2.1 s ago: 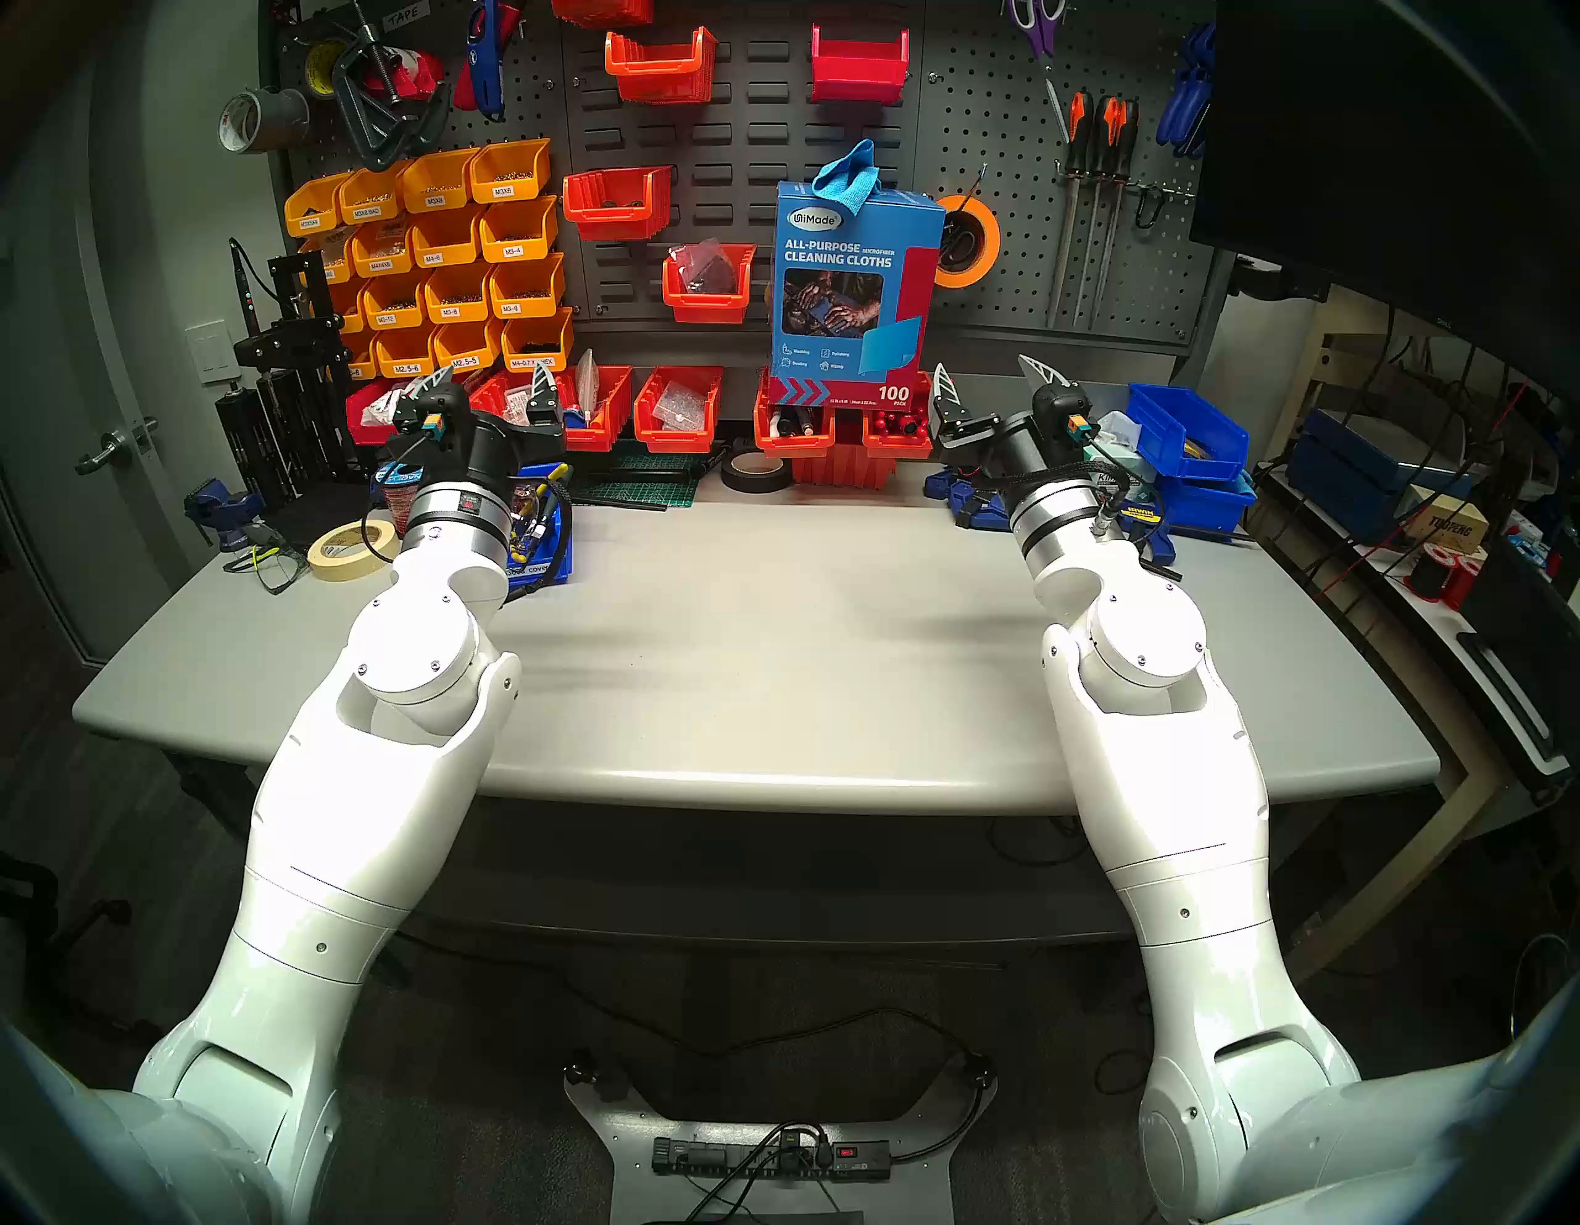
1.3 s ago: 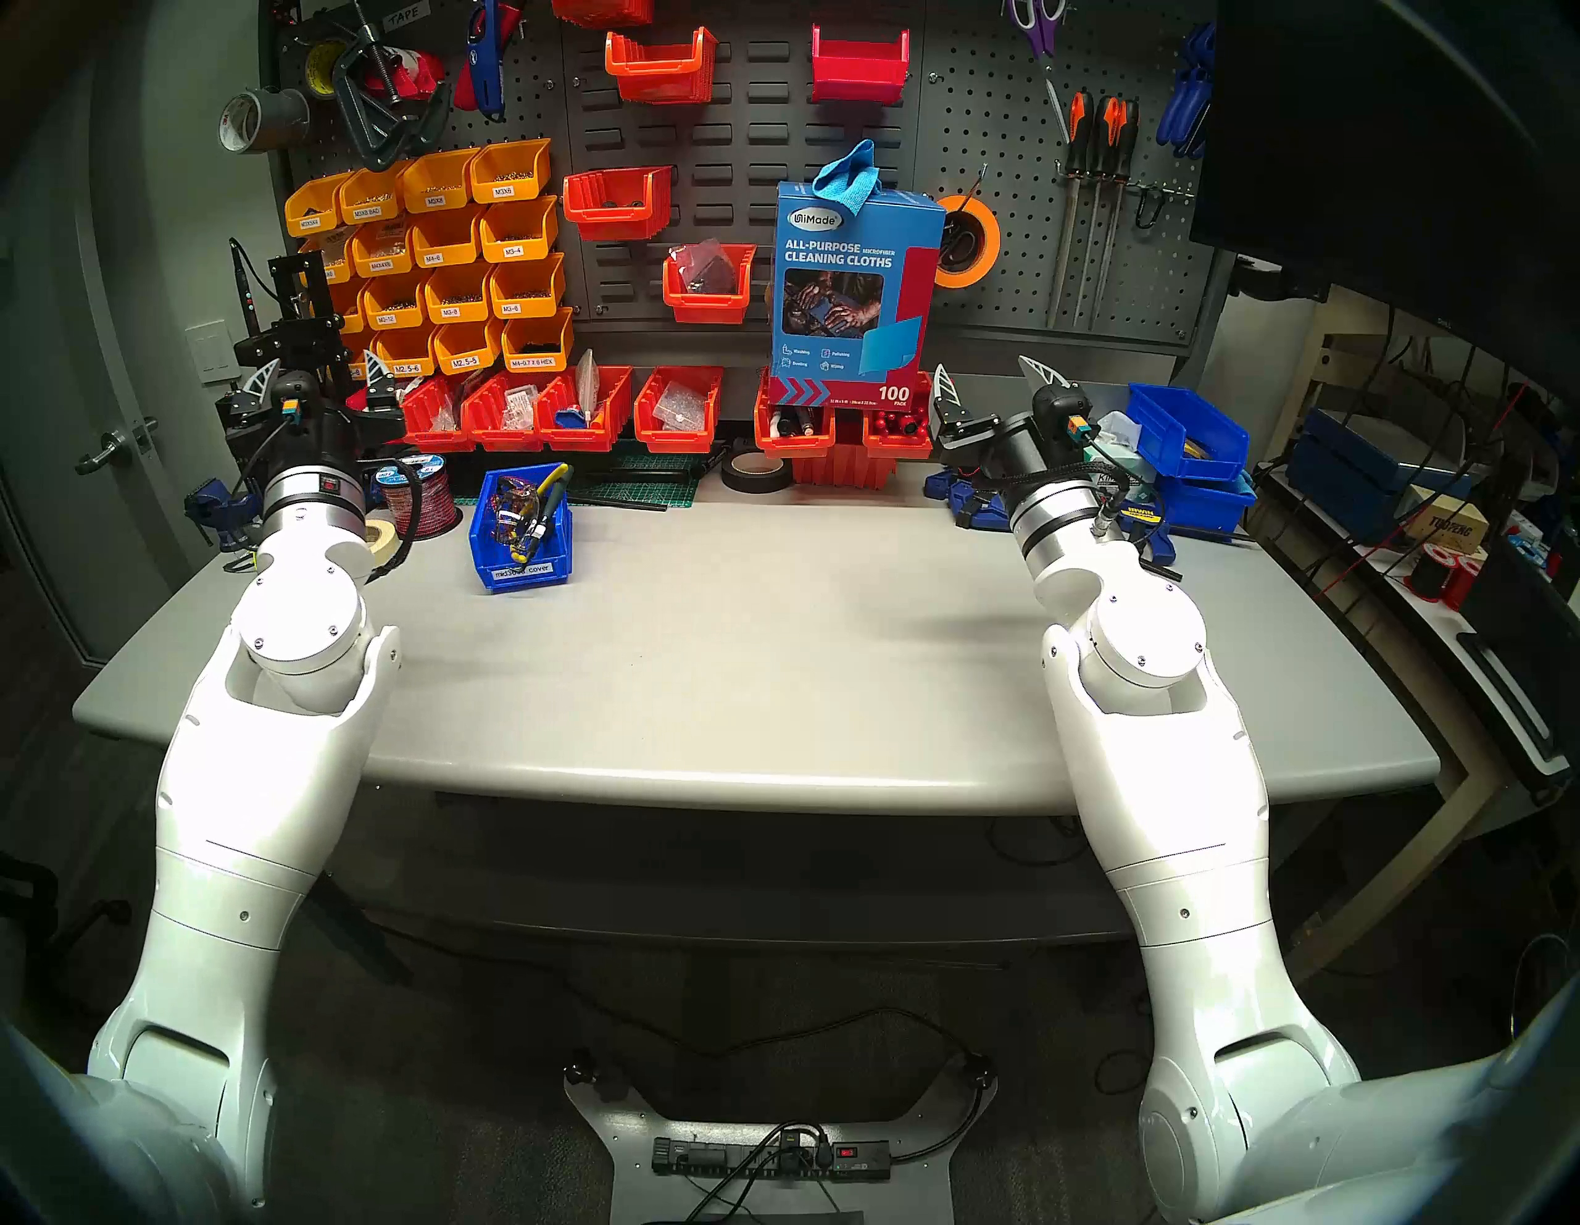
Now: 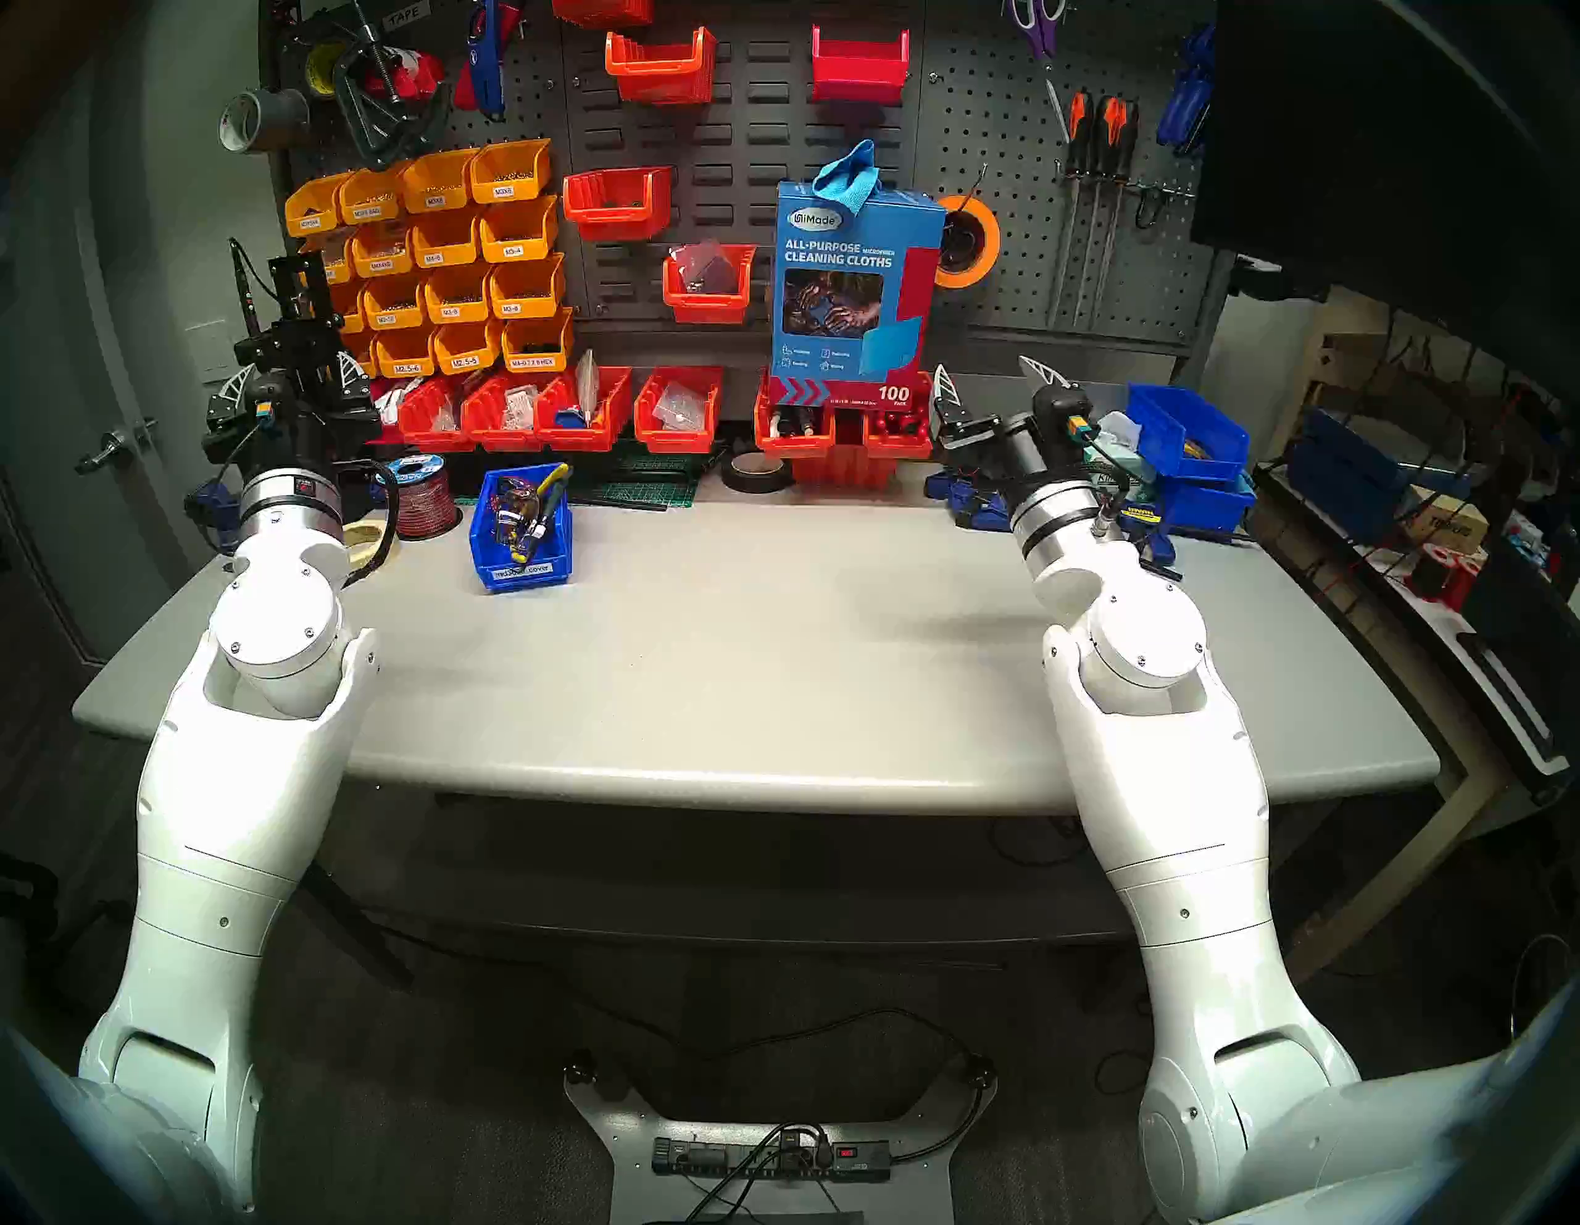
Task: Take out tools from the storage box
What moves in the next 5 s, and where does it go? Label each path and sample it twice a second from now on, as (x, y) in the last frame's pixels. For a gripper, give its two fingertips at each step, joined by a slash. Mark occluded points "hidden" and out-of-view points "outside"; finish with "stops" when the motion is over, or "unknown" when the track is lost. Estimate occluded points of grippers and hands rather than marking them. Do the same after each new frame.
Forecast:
robot's right gripper: (1037, 388)/(959, 396) (1037, 388)/(959, 396) (1037, 388)/(959, 396) (1037, 388)/(959, 396) (1037, 388)/(959, 396) (1037, 388)/(959, 396) (1013, 408)/(939, 413) (901, 412)/(828, 418) (781, 445)/(708, 450) (693, 481)/(621, 485) (644, 497)/(572, 501)

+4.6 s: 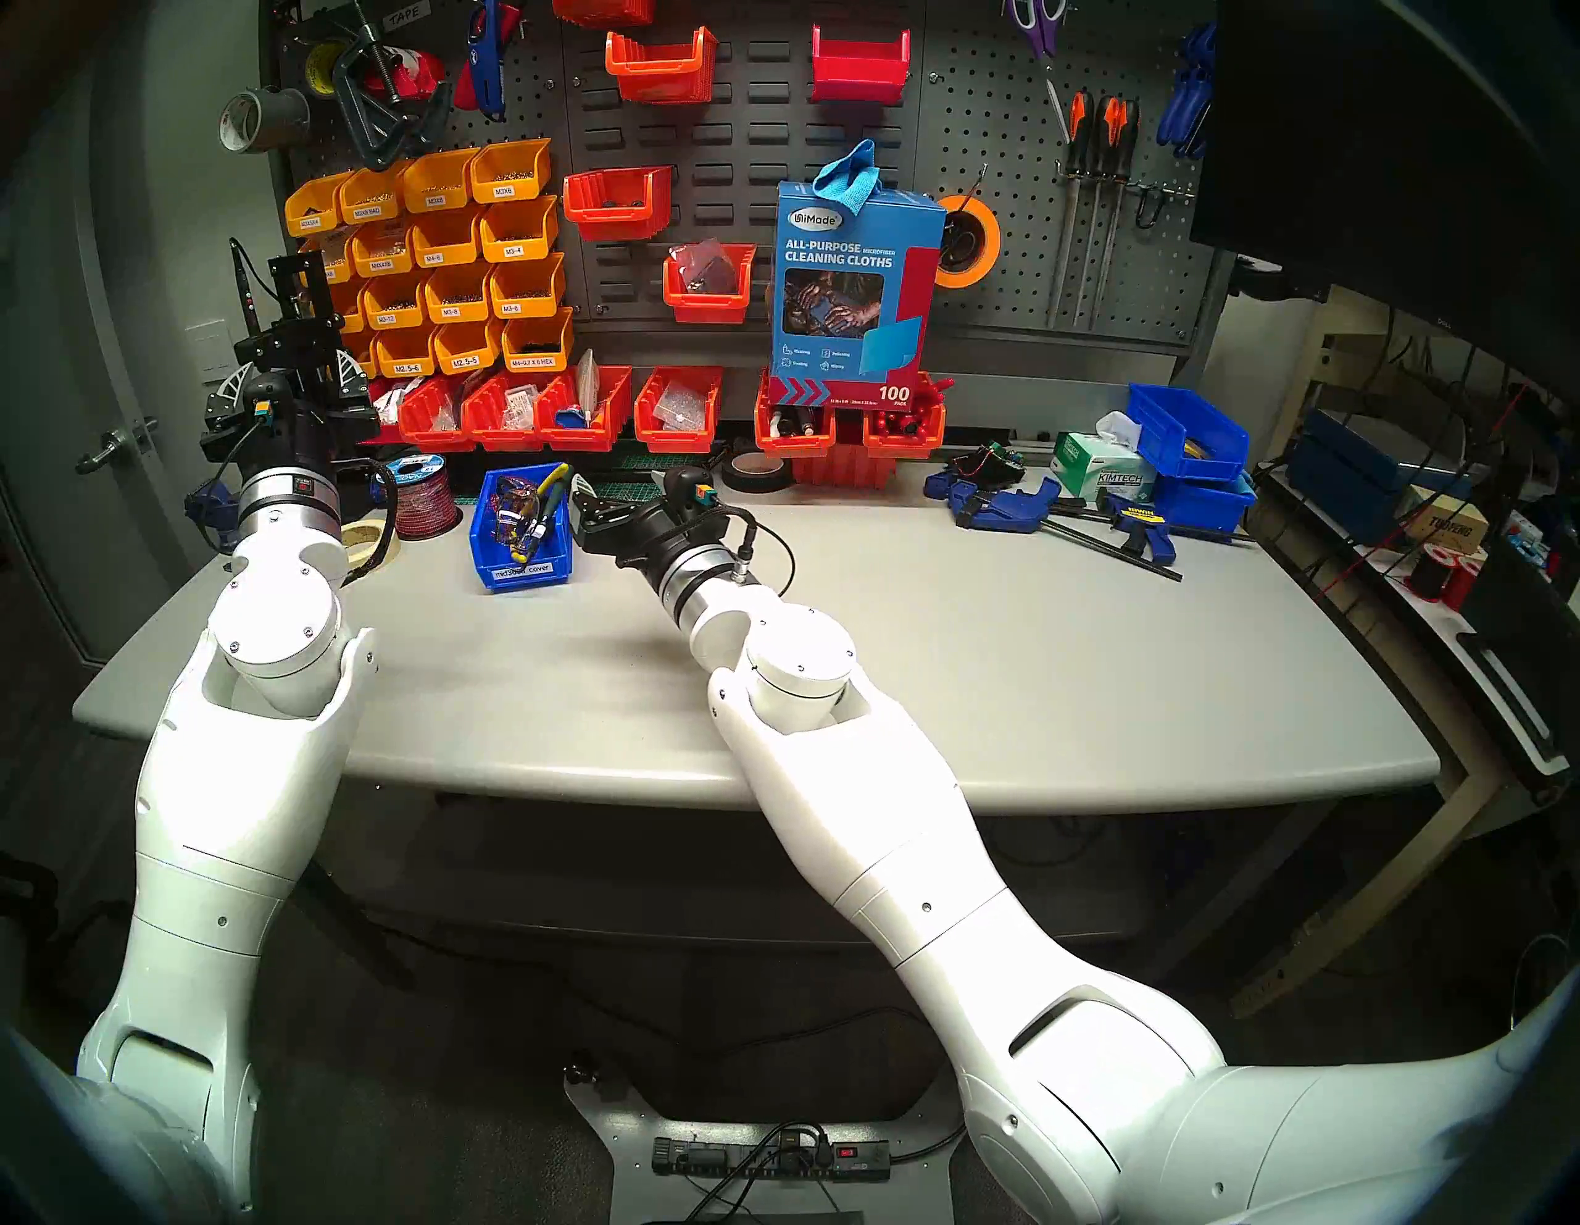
blue storage bin: (523, 526) (522, 526) (522, 526) (521, 527) (519, 529) (517, 528) (520, 526) (525, 525) (530, 524) (565, 523) (609, 522)
bundle of coloured wires: (511, 506) (511, 506) (511, 506) (511, 506) (510, 507) (509, 508) (509, 506) (511, 505) (513, 504) (551, 504) (597, 504)
yellow-handled pliers: (538, 509) (538, 509) (538, 509) (538, 509) (535, 510) (531, 511) (532, 510) (536, 509) (540, 507) (577, 506) (622, 506)
robot's right gripper: (676, 488)/(604, 491) (640, 499)/(568, 504) (625, 513)/(555, 525) (626, 512)/(558, 526) (601, 513)/(535, 534) (589, 504)/(525, 530) (610, 499)/(546, 525) (602, 534)/(555, 557) (583, 544)/(582, 545) (615, 539)/(614, 540) (683, 534)/(682, 534)

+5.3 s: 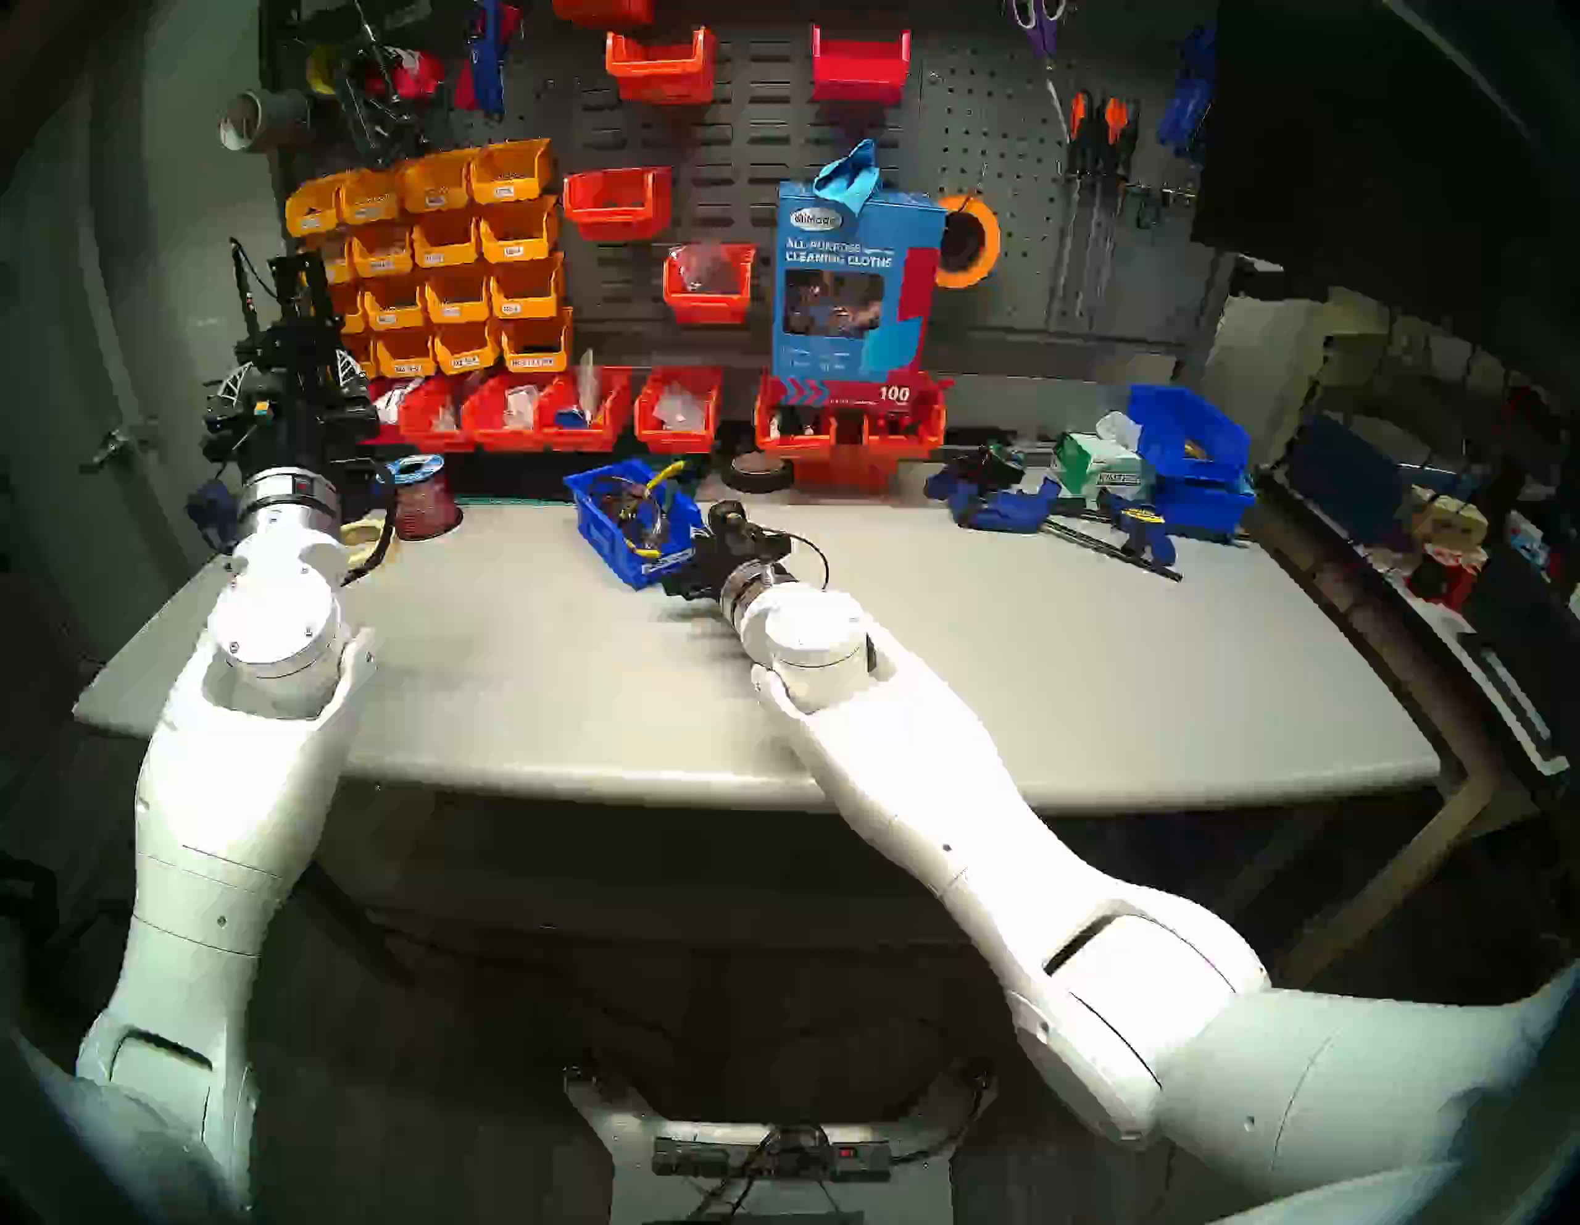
blue storage bin: (635, 521) (681, 525) (728, 529) (758, 536) (765, 548) (766, 565) (773, 599) stops
bundle of coloured wires: (625, 504) (669, 507) (714, 510) (743, 515) (748, 525) (746, 539) (756, 568) stops
yellow-handled pliers: (649, 506) (695, 511) (740, 516) (771, 522) (777, 530) (779, 539) (781, 590) (783, 605) stops
robot's right gripper: (707, 538)/(705, 539) (742, 550)/(740, 550) (790, 558)/(788, 559) (828, 554)/(826, 554) (837, 567)/(835, 567) (839, 573)/(837, 574) (852, 581)/(850, 582) (921, 598)/(852, 632) (912, 605)/(842, 629) (939, 516)/(867, 537) (1002, 465)/(930, 482)

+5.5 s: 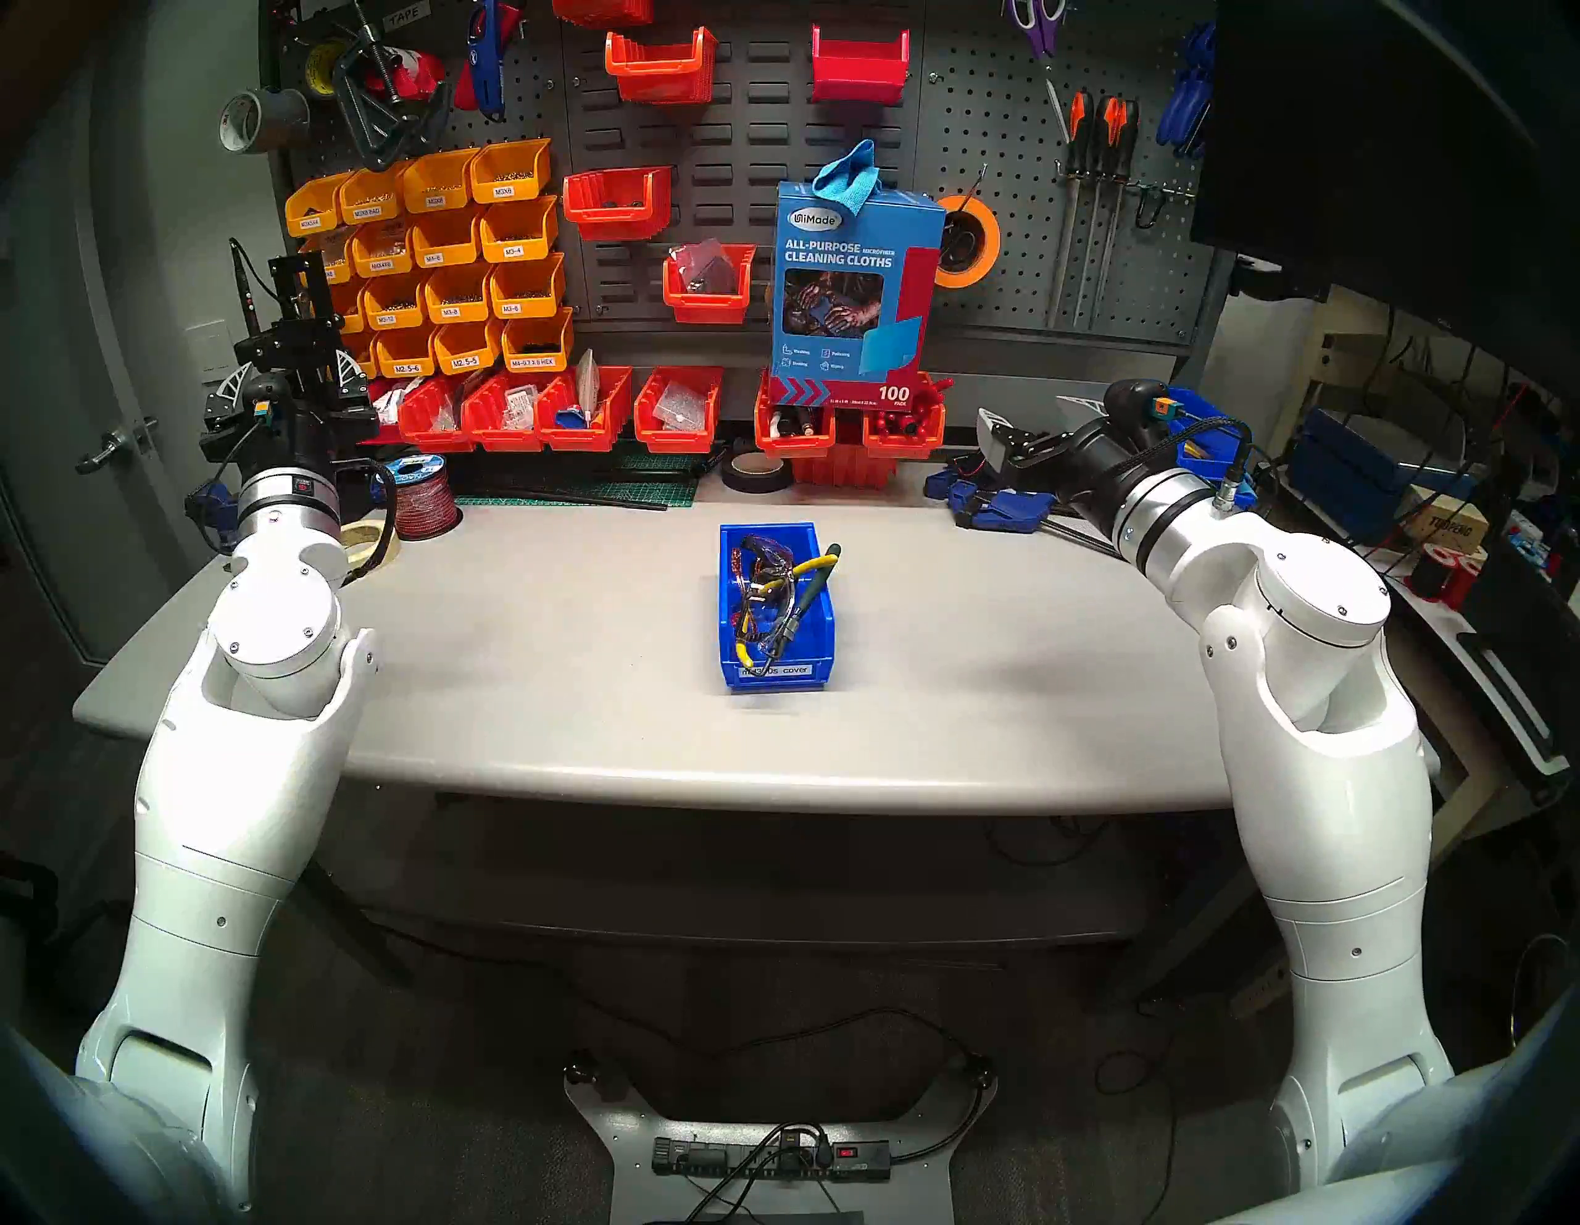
robot's left gripper: (242, 383)/(332, 372) (242, 383)/(332, 372) (242, 383)/(333, 372) (296, 364)/(386, 367) (395, 316)/(485, 358) (508, 315)/(579, 390) (531, 313)/(594, 394) (524, 283)/(606, 357) (510, 302)/(592, 368) (511, 315)/(592, 379) (533, 339)/(599, 418)

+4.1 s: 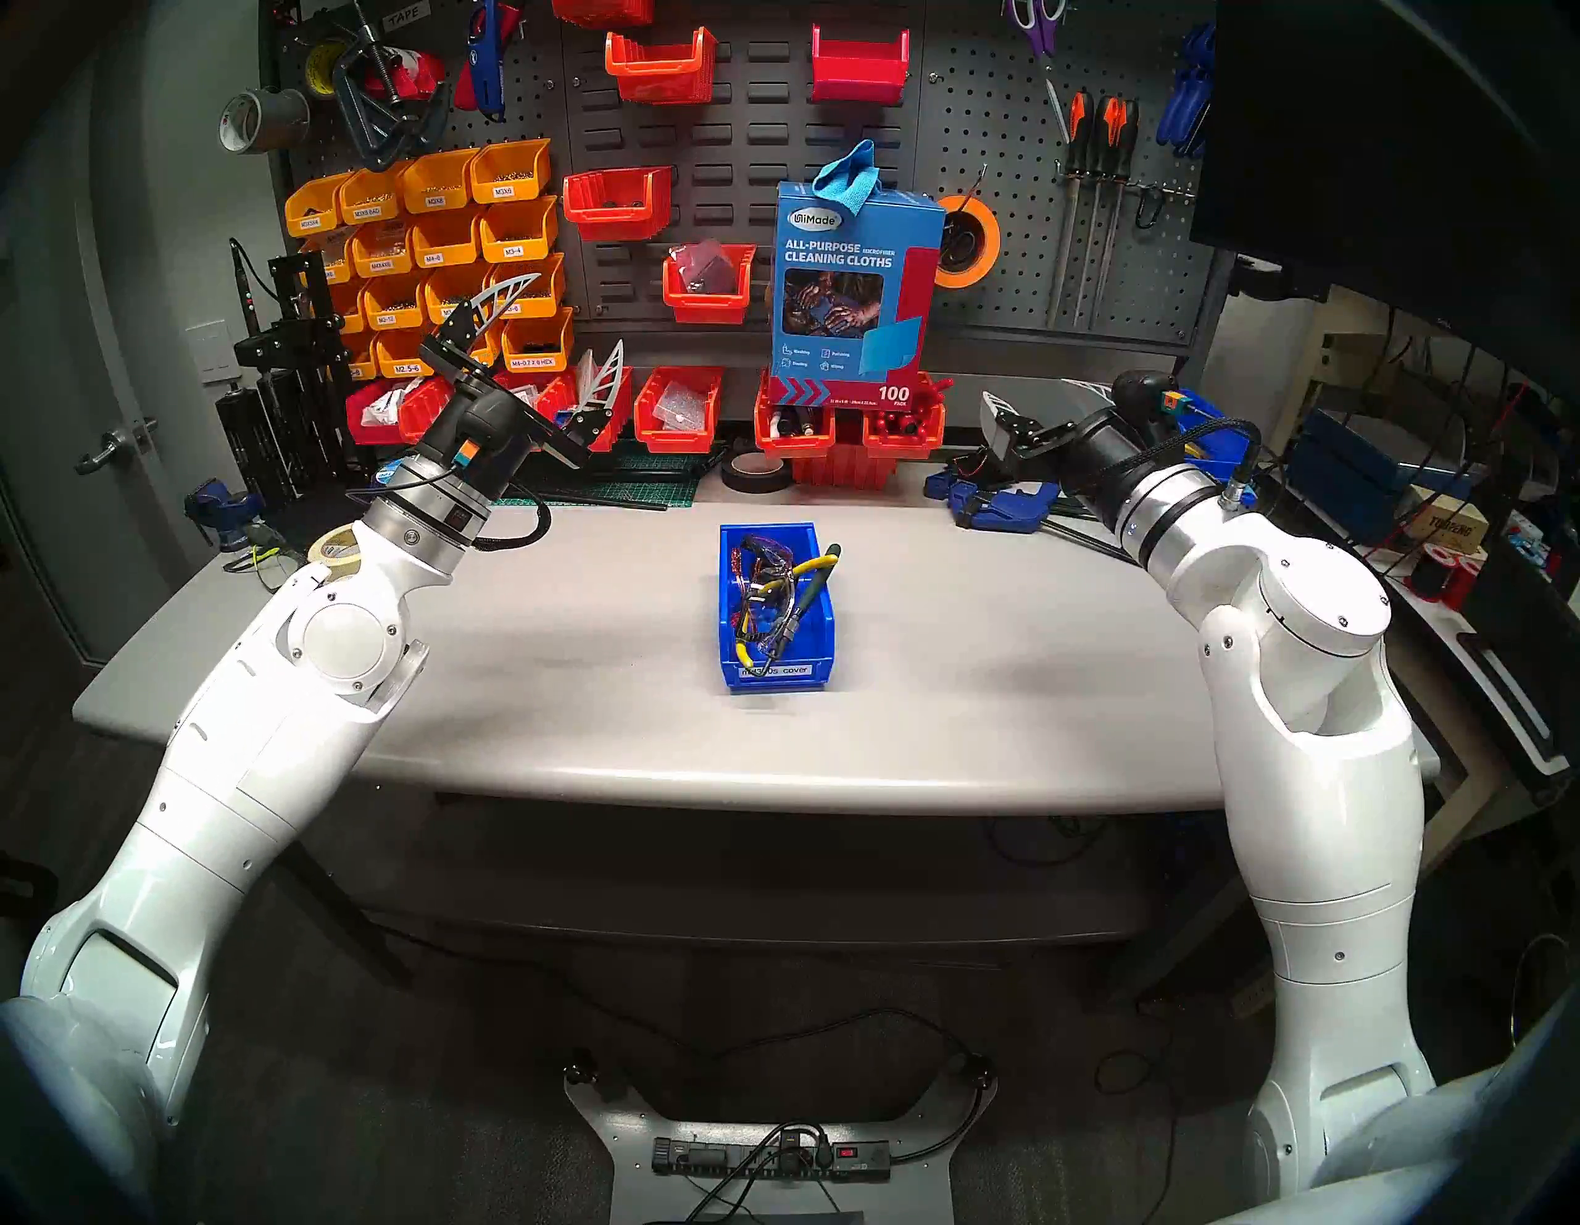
robot's left gripper: (509, 307)/(592, 372) (516, 317)/(595, 382) (540, 349)/(601, 431) (568, 370)/(619, 460) (587, 355)/(638, 445) (588, 376)/(635, 468) (595, 463)/(623, 552) (637, 463)/(647, 552) (680, 470)/(667, 556) (721, 479)/(687, 555) (744, 501)/(698, 566)

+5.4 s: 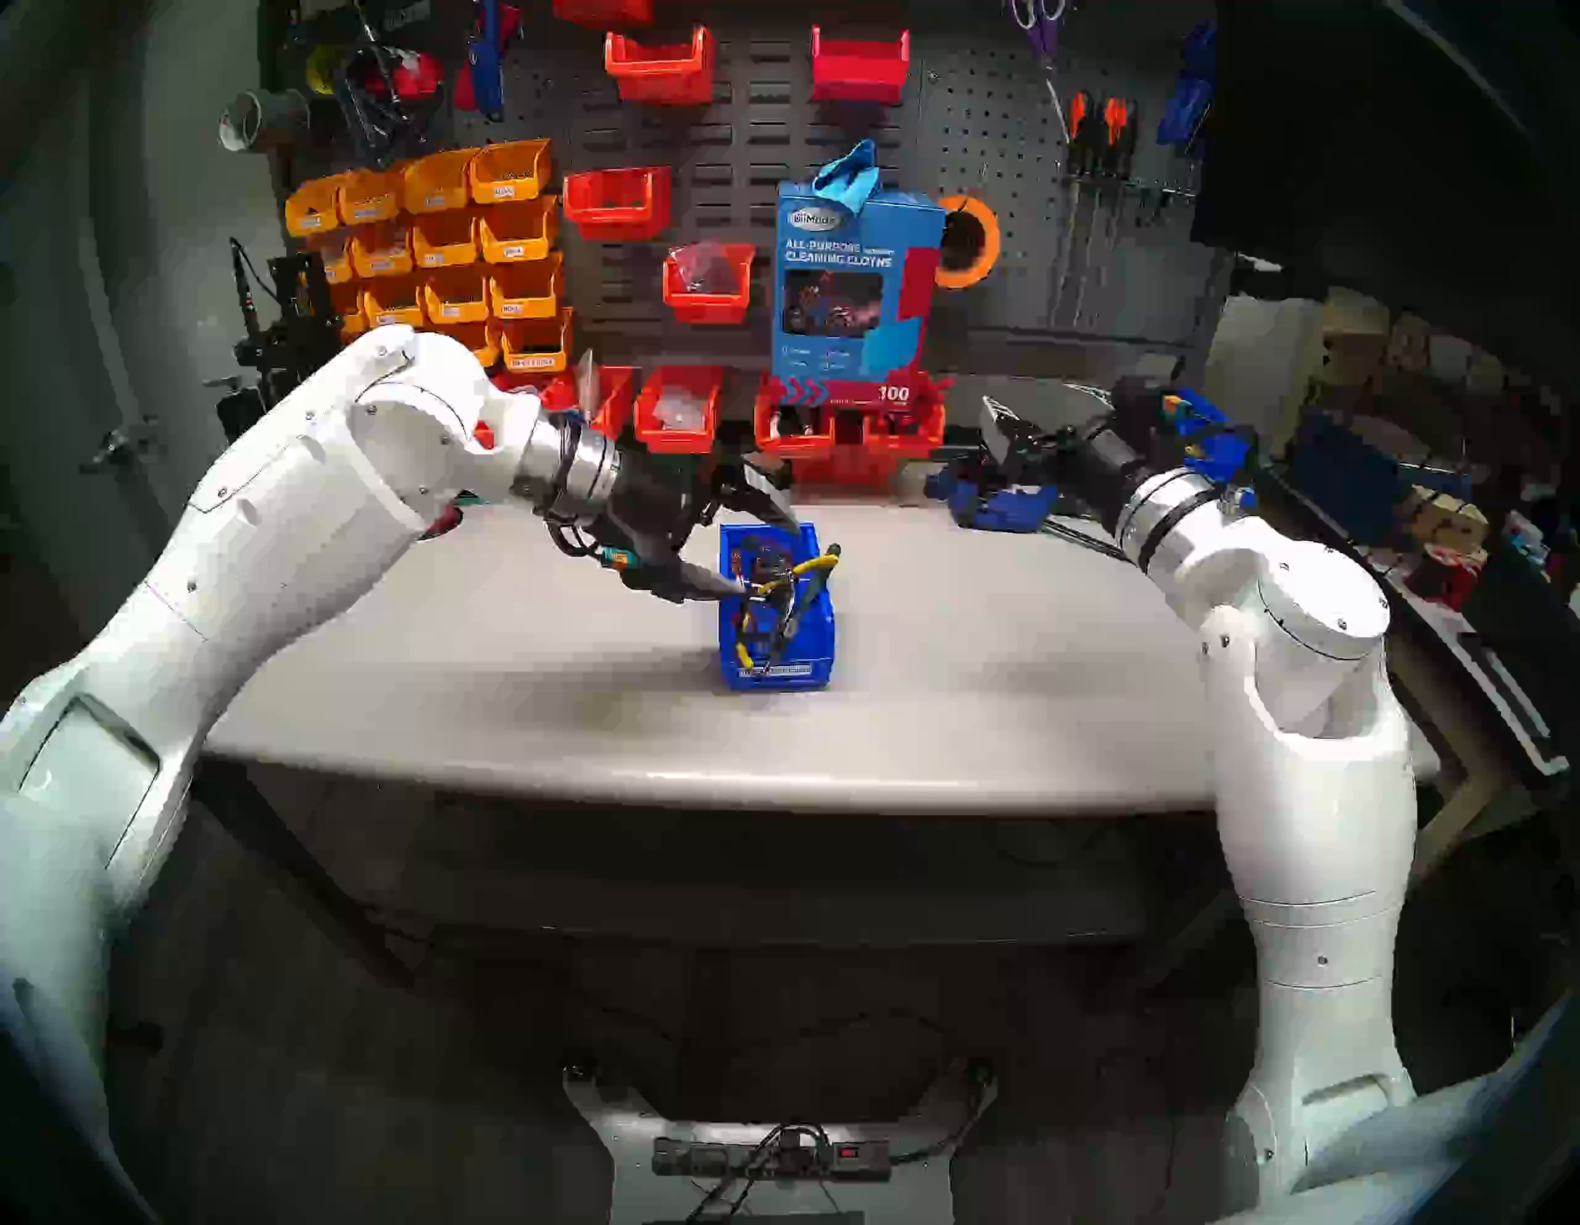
bundle of coloured wires: (760, 576) (760, 576) (760, 576) (758, 586) (752, 590) (756, 564) (763, 532) (748, 489) (676, 533) (629, 603) (598, 643)
robot's left gripper: (762, 512)/(711, 570) (782, 521)/(727, 574) (785, 531)/(728, 578) (751, 570)/(721, 594) (741, 596)/(738, 598) (750, 600)/(748, 602) (757, 532)/(756, 535) (730, 467)/(729, 470) (653, 482)/(653, 486) (607, 592)/(607, 595) (592, 617)/(591, 620)

